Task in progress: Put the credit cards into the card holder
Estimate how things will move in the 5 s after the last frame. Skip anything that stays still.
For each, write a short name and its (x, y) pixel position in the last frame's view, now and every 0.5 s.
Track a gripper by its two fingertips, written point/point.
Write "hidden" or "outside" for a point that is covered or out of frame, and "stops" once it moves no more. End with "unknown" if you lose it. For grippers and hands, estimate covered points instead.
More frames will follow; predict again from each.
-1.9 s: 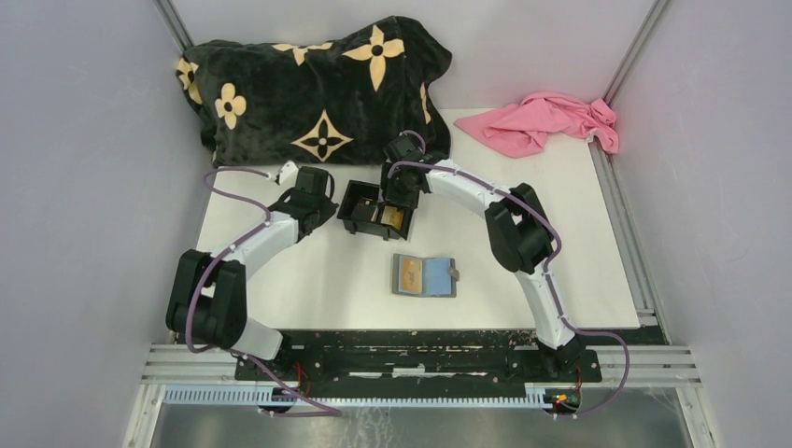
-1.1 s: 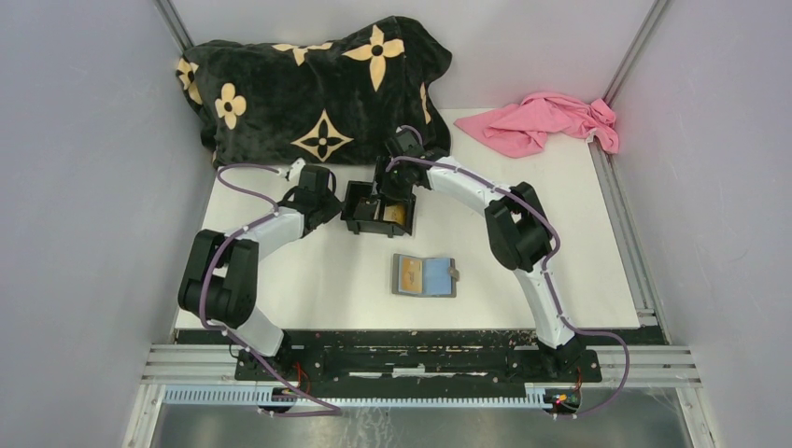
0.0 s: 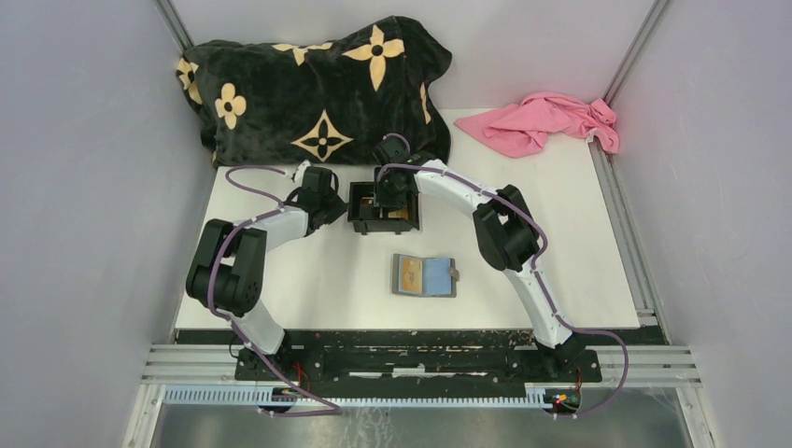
black credit card: (371, 208) (372, 207) (376, 207) (379, 205) (382, 201) (386, 194) (391, 187) (395, 193) (393, 198) (389, 198) (385, 199)
robot's left gripper: (345, 208)/(346, 208) (347, 211)/(347, 211) (347, 210)/(348, 210) (347, 210)/(348, 210) (344, 208)/(344, 207) (334, 200)/(334, 200) (333, 190)/(334, 189) (361, 195)/(362, 193) (368, 203)/(373, 198) stops
robot's right gripper: (376, 210)/(384, 211) (383, 207)/(385, 207) (388, 203)/(389, 203) (388, 200)/(388, 200) (388, 190)/(388, 190) (391, 186)/(391, 186) (395, 169)/(395, 169) (405, 185)/(405, 185) (404, 194)/(404, 194) (400, 193)/(400, 193) (395, 193)/(395, 193)

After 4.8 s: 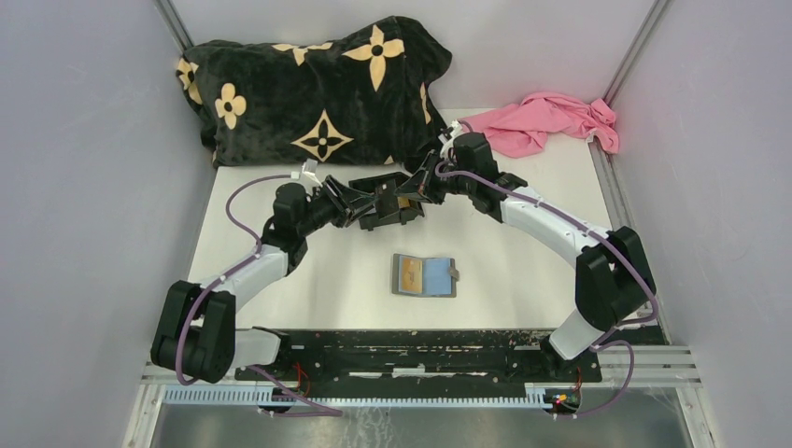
black credit card: (386, 198) (383, 201) (383, 207) (392, 223) (406, 248) (417, 275) stops
robot's left gripper: (373, 204)/(377, 197) (377, 205)/(380, 199) (379, 200)/(379, 200) (379, 215)/(379, 215) (411, 257)/(411, 257) (415, 271)/(415, 271) (416, 272)/(416, 272) (418, 271)/(418, 271) stops
robot's right gripper: (397, 192)/(397, 192) (392, 196)/(392, 196) (392, 198)/(394, 200) (410, 204)/(419, 210) (456, 219)/(460, 220) (454, 251)/(454, 251) (450, 265)/(450, 265) (450, 270)/(450, 270) (453, 275)/(453, 275) (459, 273)/(459, 273) (450, 278)/(451, 278)

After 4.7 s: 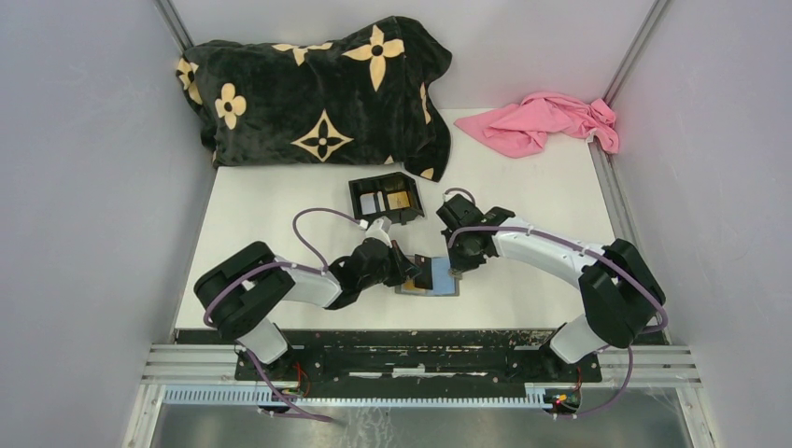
black credit card: (422, 272) (422, 273) (422, 273) (422, 274) (423, 276) (425, 276) (434, 276) (439, 276) (437, 276) (432, 276) (429, 276)
robot's left gripper: (420, 269)/(420, 269) (421, 269)/(421, 269) (419, 271)/(419, 271) (418, 272)/(418, 272) (419, 273)/(419, 273) (424, 274)/(424, 274) (430, 274)/(430, 274) (441, 276)/(444, 274) (427, 282)/(433, 280) (413, 284)/(420, 282) (410, 279)/(412, 278)

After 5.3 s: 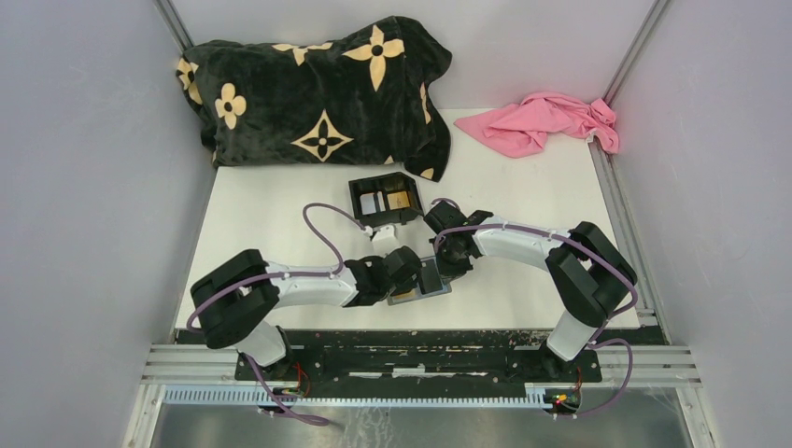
robot's left gripper: (411, 279)/(411, 279) (415, 277)/(415, 277) (418, 275)/(418, 275) (417, 274)/(417, 274) (410, 249)/(413, 249) (367, 215)/(378, 212) (329, 197)/(353, 185) (349, 204)/(364, 197) (350, 206)/(365, 199) (353, 211)/(368, 205) (358, 213)/(365, 210)
robot's right gripper: (445, 280)/(445, 280) (444, 281)/(444, 281) (445, 281)/(445, 281) (445, 280)/(446, 279) (437, 257)/(452, 254) (422, 174)/(439, 169) (381, 153)/(397, 149) (378, 176)/(390, 175) (376, 189)/(389, 189) (379, 198)/(393, 198) (378, 207)/(392, 207)

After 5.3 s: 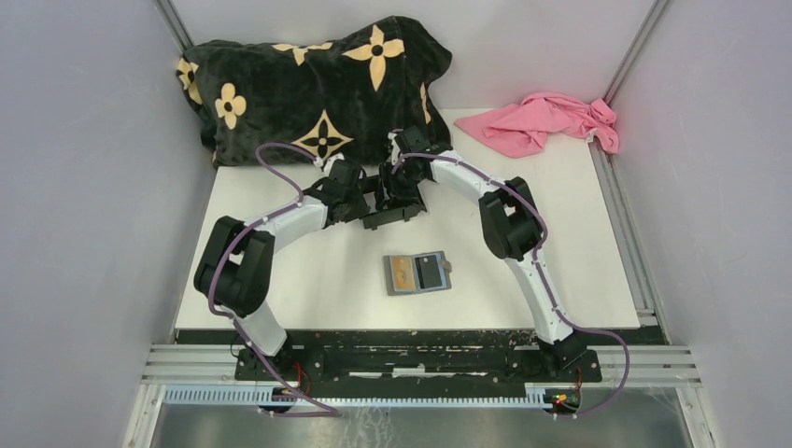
white card with black stripe: (372, 202) (373, 201) (374, 200) (375, 200) (378, 200) (380, 200) (383, 199) (384, 199) (388, 196) (392, 191) (394, 182)
robot's left gripper: (361, 212)/(366, 210) (362, 212)/(367, 210) (362, 212)/(367, 210) (362, 212)/(367, 210) (362, 212)/(366, 210) (362, 212)/(366, 211) (363, 212)/(366, 211) (363, 212)/(366, 211) (362, 213)/(366, 211) (357, 217)/(368, 212) (352, 201)/(367, 194)
robot's right gripper: (378, 207)/(390, 208) (380, 206)/(388, 207) (382, 204)/(388, 204) (384, 203)/(389, 203) (391, 202)/(396, 202) (393, 200)/(396, 200) (395, 198)/(395, 198) (396, 196)/(396, 196) (398, 194)/(398, 194) (400, 187)/(400, 187) (402, 179)/(402, 179)

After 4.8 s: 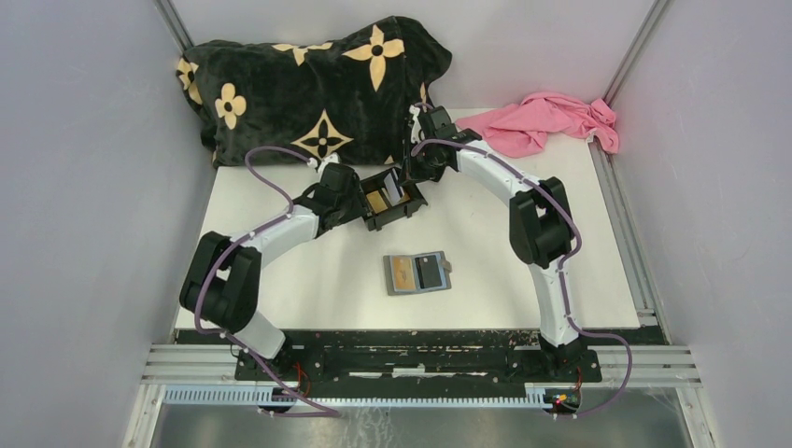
white card with black stripe: (394, 187) (395, 177) (394, 194) (392, 206) (392, 210) (393, 214) (396, 218) stops
robot's left gripper: (353, 212)/(368, 206) (351, 191)/(367, 184) (362, 213)/(374, 205) (369, 210)/(378, 202) (374, 209)/(381, 201) (371, 221)/(378, 212) (375, 224)/(381, 216) (387, 225)/(391, 219) (393, 219)/(394, 218) (394, 215)/(394, 215) (394, 213)/(394, 213)
robot's right gripper: (400, 182)/(400, 182) (403, 171)/(403, 171) (405, 191)/(405, 191) (401, 204)/(401, 204) (396, 203)/(396, 203) (408, 215)/(408, 215) (410, 221)/(410, 221) stops

